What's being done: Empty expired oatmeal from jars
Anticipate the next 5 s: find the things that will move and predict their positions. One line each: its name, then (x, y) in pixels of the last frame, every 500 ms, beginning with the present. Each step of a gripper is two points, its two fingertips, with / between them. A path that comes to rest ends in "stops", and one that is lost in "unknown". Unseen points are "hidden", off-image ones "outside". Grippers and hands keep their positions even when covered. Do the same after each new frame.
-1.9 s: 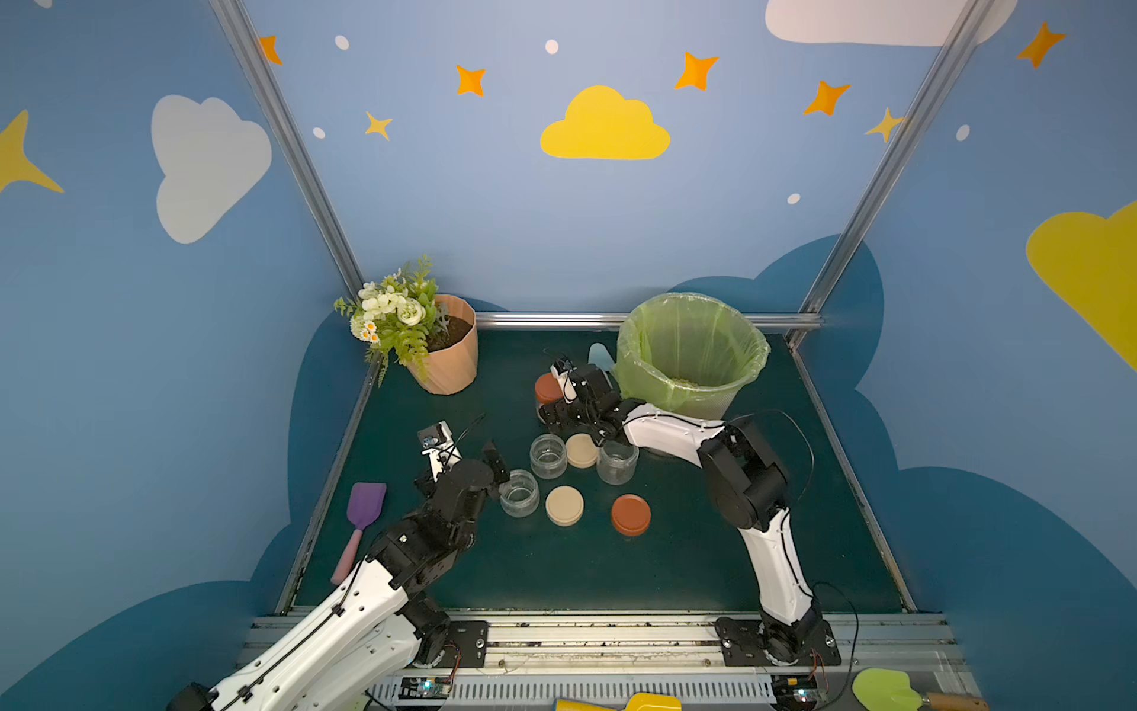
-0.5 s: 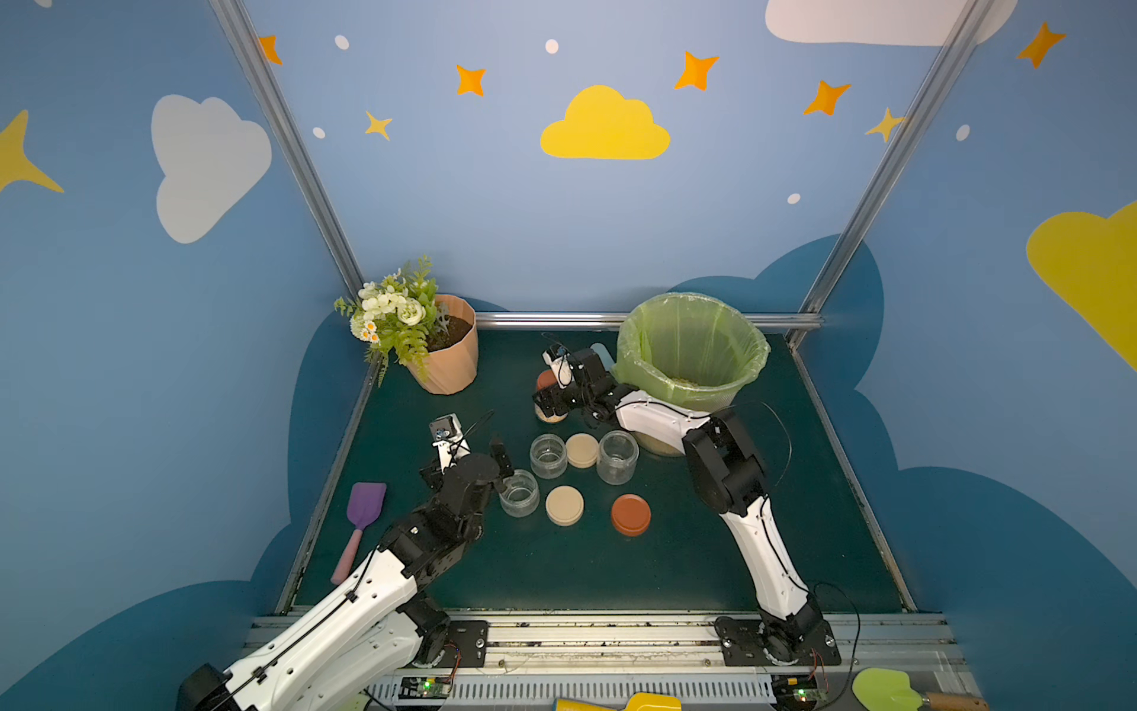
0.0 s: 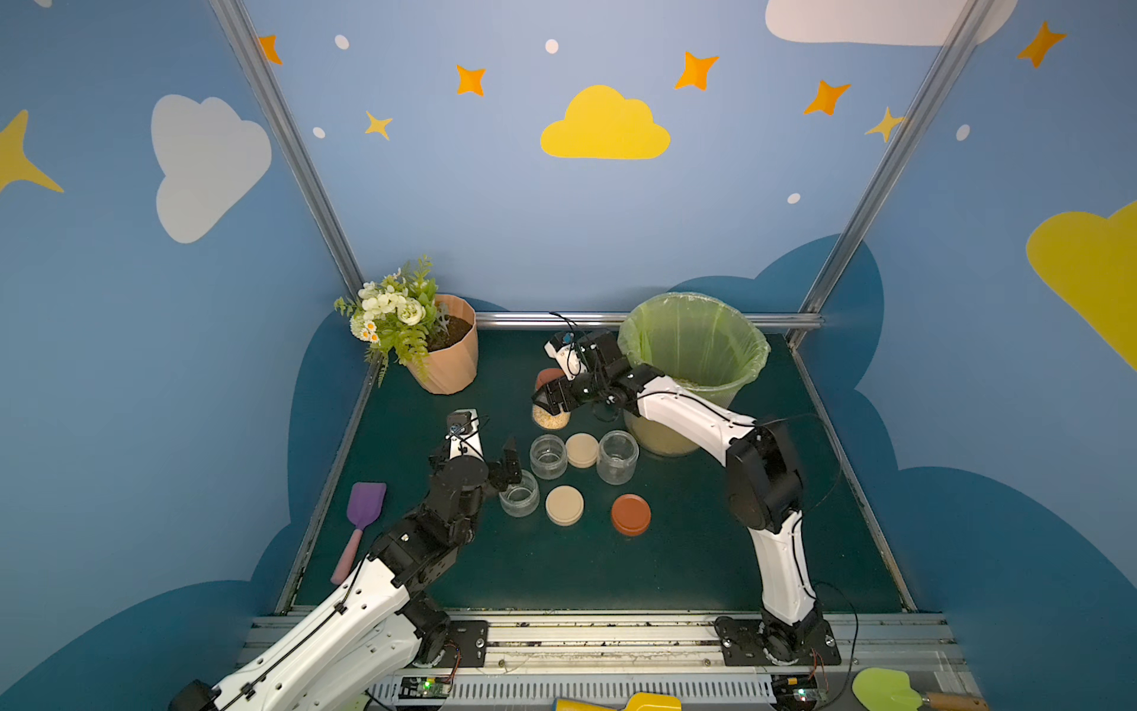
clear jar of oatmeal: (551, 403) (565, 393) (595, 408) (598, 419) (601, 418) (600, 419) (599, 419) (599, 419) (600, 417) (603, 411) (616, 410)
red-brown jar lid: (551, 382) (568, 368) (600, 380) (606, 389) (607, 387) (608, 387) (607, 387) (606, 387) (607, 387) (611, 386) (632, 394)
left gripper: (432, 455)/(512, 446) (481, 423)/(542, 439) (541, 426)/(586, 449) (568, 421)/(612, 447) (578, 418)/(622, 445) (577, 418)/(622, 444) (576, 418)/(620, 444) (577, 418)/(620, 443) (579, 415)/(620, 441) (582, 409)/(619, 436) (592, 403)/(625, 438)
right gripper: (533, 400)/(561, 382) (545, 387)/(576, 373) (576, 399)/(604, 384) (587, 409)/(609, 393) (592, 406)/(614, 390) (591, 406)/(613, 390) (590, 407)/(612, 391) (591, 408)/(612, 392) (599, 412)/(619, 396) (619, 420)/(634, 405) (655, 387)/(678, 371)

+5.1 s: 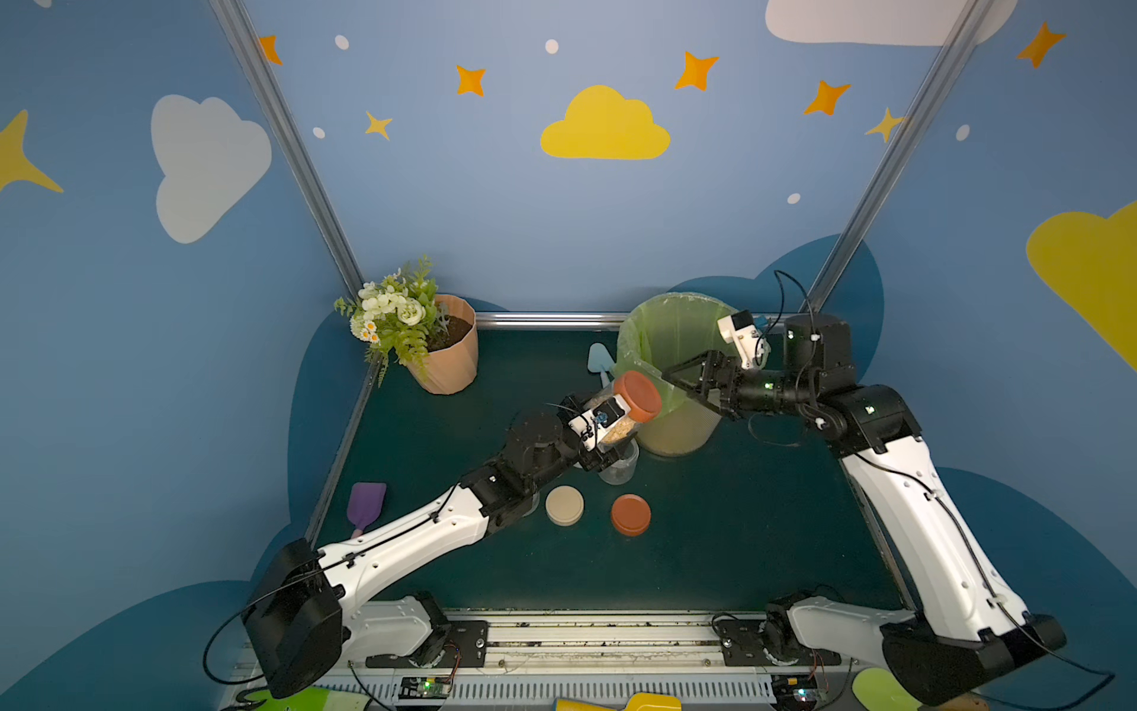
clear jar of oatmeal: (620, 411) (633, 403) (634, 402) (634, 416) (633, 430) (633, 444) (631, 431) (631, 424) stops
red-brown jar lid: (638, 396) (656, 403) (661, 402) (658, 409) (655, 416) (652, 423) (649, 413) stops
left gripper: (595, 402)/(627, 439) (608, 389)/(633, 437) (609, 387)/(634, 435) (609, 404)/(636, 448) (609, 421)/(638, 460) (609, 437)/(640, 473) (608, 425)/(638, 462) (608, 420)/(639, 456) (603, 414)/(635, 450) (600, 405)/(631, 448) (600, 404)/(632, 448)
right gripper: (664, 375)/(691, 359) (650, 373)/(677, 398) (641, 386)/(673, 409) (643, 407)/(672, 411) (645, 428)/(671, 412) (647, 450)/(670, 414) (648, 450)/(673, 414) (671, 443)/(695, 416) (674, 410)/(693, 405) (645, 387)/(668, 386) (631, 395)/(657, 400)

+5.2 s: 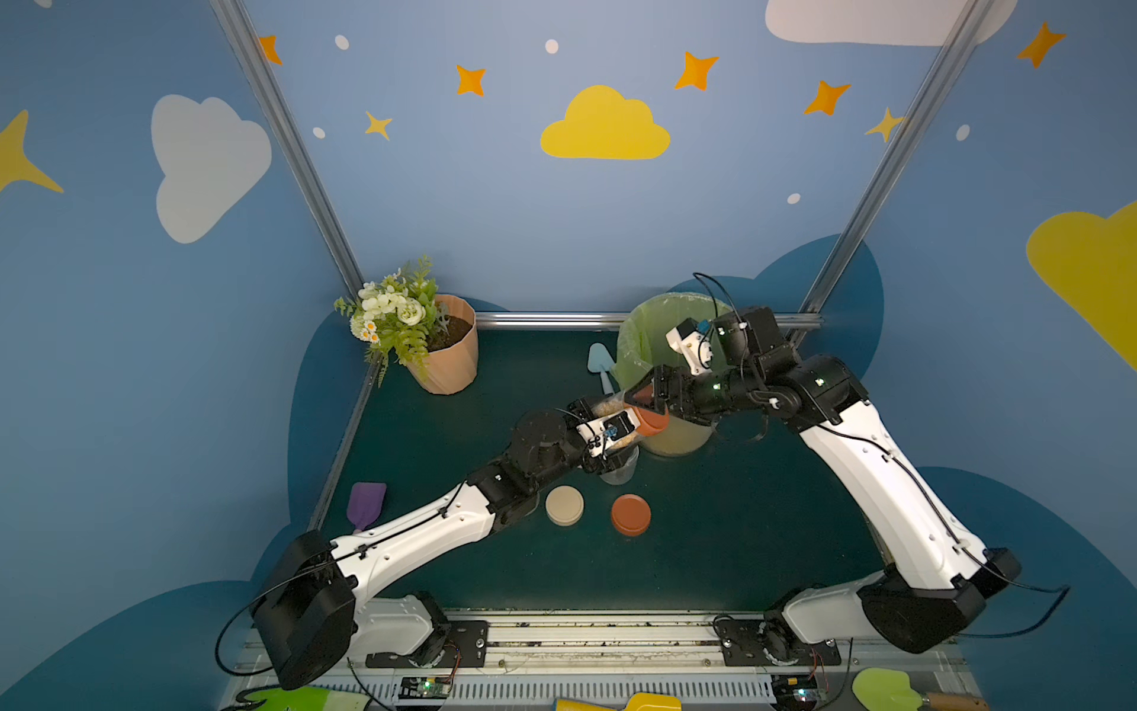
clear jar of oatmeal: (627, 419) (625, 419) (616, 436) (603, 451) (579, 450) (543, 455) (520, 471) stops
red-brown jar lid: (648, 411) (647, 411) (639, 417) (637, 422) (641, 426) (629, 498) (609, 541) (603, 559) stops
left gripper: (600, 403)/(633, 448) (600, 403)/(633, 448) (593, 425)/(625, 465) (582, 445)/(612, 480) (556, 448)/(588, 481) (521, 458)/(556, 487) (499, 475)/(538, 496) stops
right gripper: (625, 398)/(652, 405) (625, 400)/(650, 405) (632, 426)/(650, 403) (637, 444)/(657, 412) (637, 448)/(658, 420) (620, 514)/(640, 488) (600, 556)/(617, 528) (592, 571)/(610, 544) stops

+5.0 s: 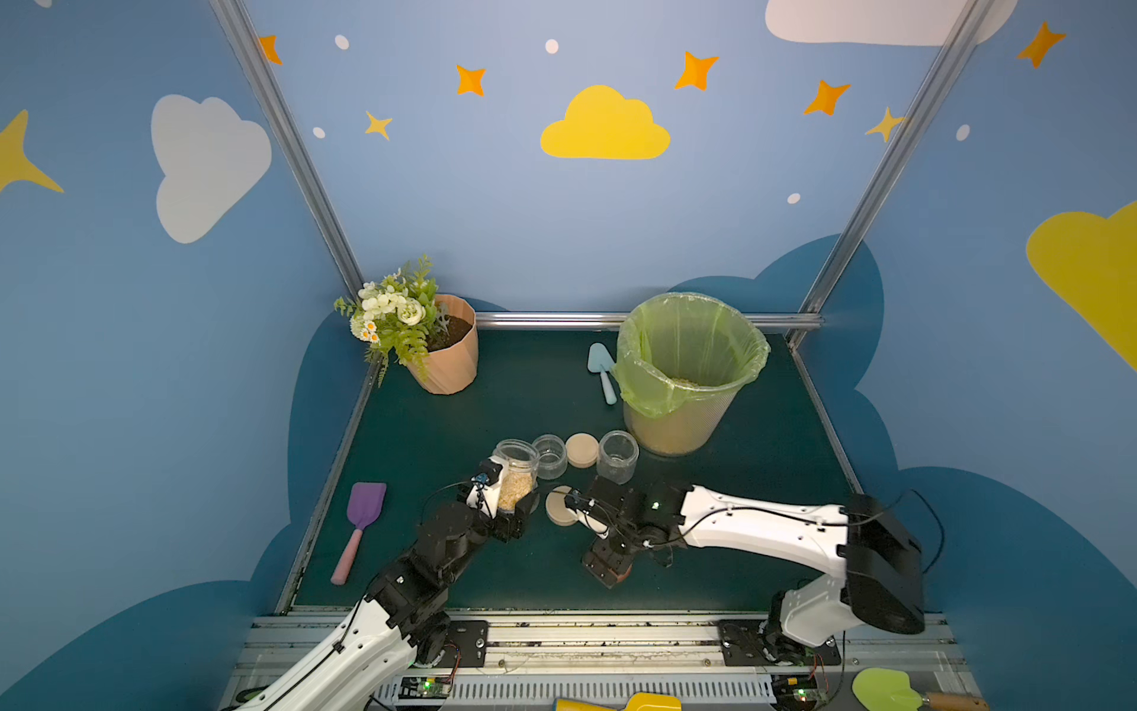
clear jar of oatmeal: (515, 476) (546, 440) (608, 382) (654, 352) (671, 344) (672, 337) (672, 329) (693, 319) stops
left gripper: (494, 478)/(535, 496) (523, 443)/(564, 466) (587, 385)/(626, 411) (632, 351)/(669, 380) (649, 342)/(685, 372) (651, 335)/(686, 366) (652, 327)/(686, 359) (667, 327)/(685, 328) (666, 315)/(684, 318) (669, 312)/(683, 310) (672, 309)/(682, 302)
right gripper: (586, 565)/(615, 546) (621, 494)/(643, 483) (643, 411)/(665, 406) (657, 357)/(677, 357) (657, 344)/(680, 343) (659, 333)/(682, 335) (661, 322)/(684, 327) (689, 303)/(703, 320) stops

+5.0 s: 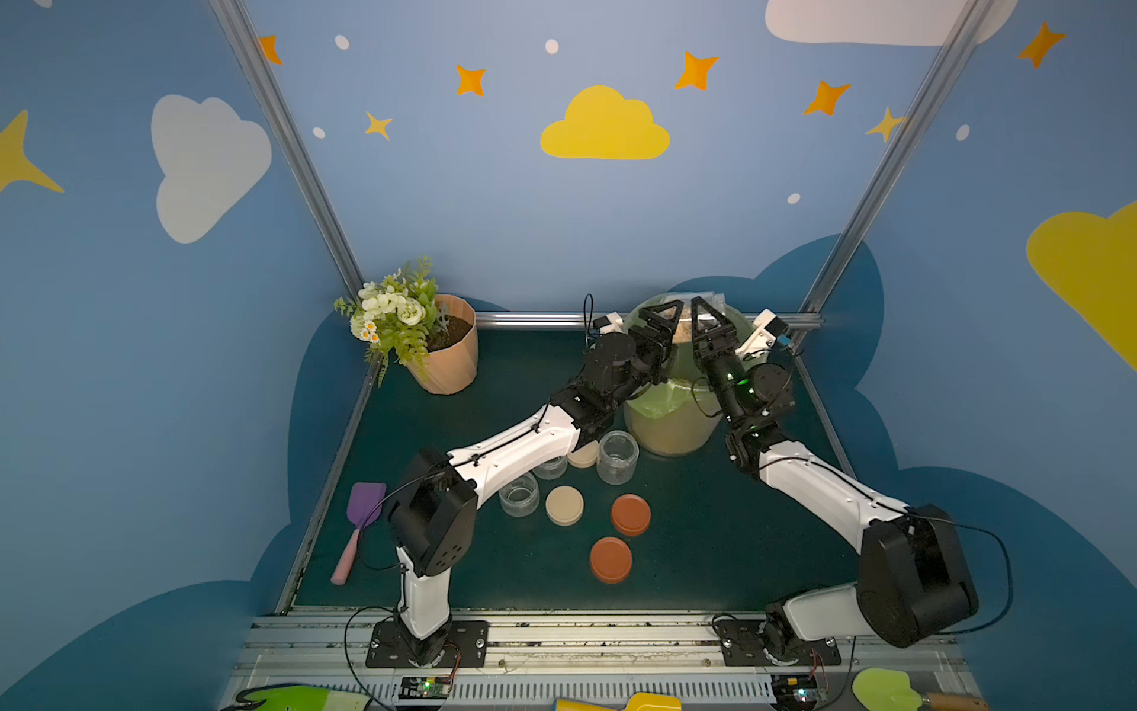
clear jar of oatmeal: (695, 318) (693, 318) (697, 320) (705, 324) (710, 325) (698, 323) (690, 319) (680, 316) (669, 310) (667, 294) (677, 310)
left gripper: (672, 309)/(682, 302) (675, 304)/(686, 294) (680, 302)/(691, 292) (686, 303)/(699, 292) (691, 304)/(703, 293) (676, 301)/(687, 291) (671, 298)/(682, 287) (666, 295)/(676, 285) (658, 291)/(669, 282) (657, 275)/(668, 264) (670, 295)/(688, 288)
right gripper: (695, 299)/(705, 316) (691, 298)/(704, 316) (694, 300)/(707, 319) (700, 305)/(712, 323) (704, 309)/(717, 326) (688, 307)/(705, 321) (685, 302)/(702, 318) (689, 299)/(707, 319) (709, 300)/(728, 326) (736, 307)/(754, 335) (784, 351)/(800, 375)

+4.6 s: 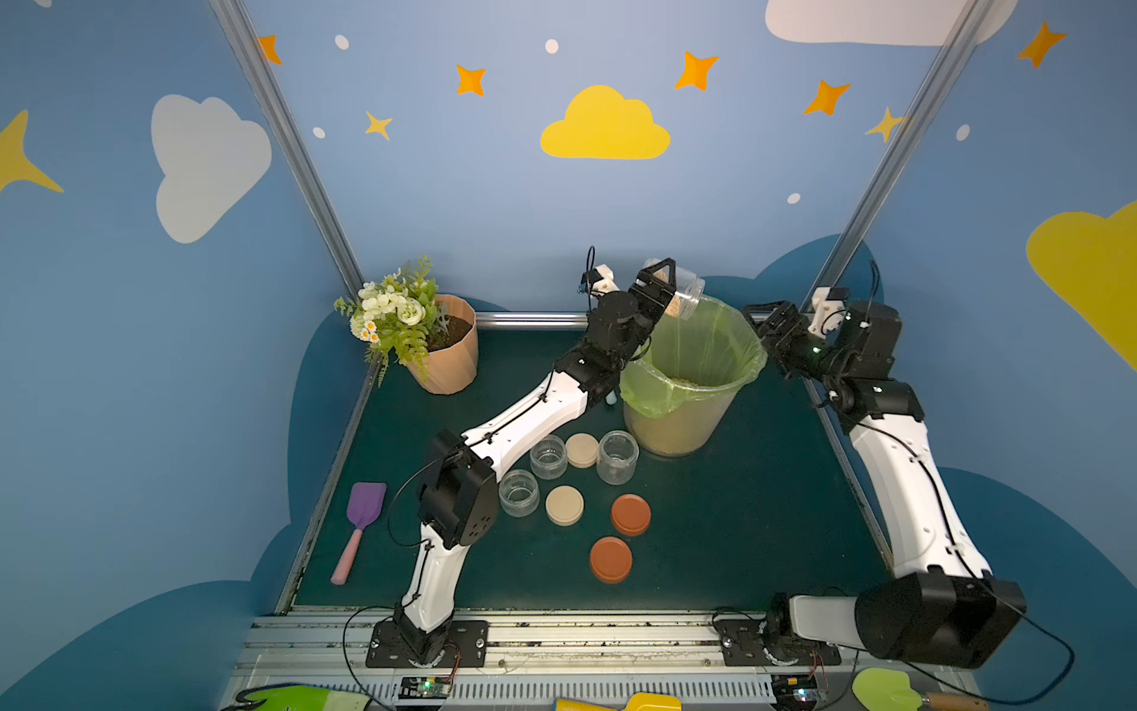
clear jar of oatmeal: (672, 290) (678, 315) (686, 320) (696, 332) (694, 338) (692, 343) (694, 315) (696, 314) (677, 322) (627, 316) (576, 344)
left gripper: (663, 270)/(673, 260) (672, 302)/(692, 296) (670, 315)/(707, 309) (680, 320)/(725, 325) (678, 329)/(719, 339) (676, 338)/(713, 352) (677, 314)/(716, 326) (678, 314)/(719, 324) (661, 322)/(702, 324) (615, 312)/(644, 298) (566, 336)/(574, 315)
right gripper: (746, 309)/(762, 338) (793, 361)/(809, 385) (789, 387)/(807, 411) (784, 398)/(803, 421) (778, 400)/(799, 423) (773, 403)/(796, 424) (772, 399)/(794, 422) (767, 395)/(789, 418) (759, 384)/(779, 408) (734, 369)/(751, 398) (667, 380)/(681, 409)

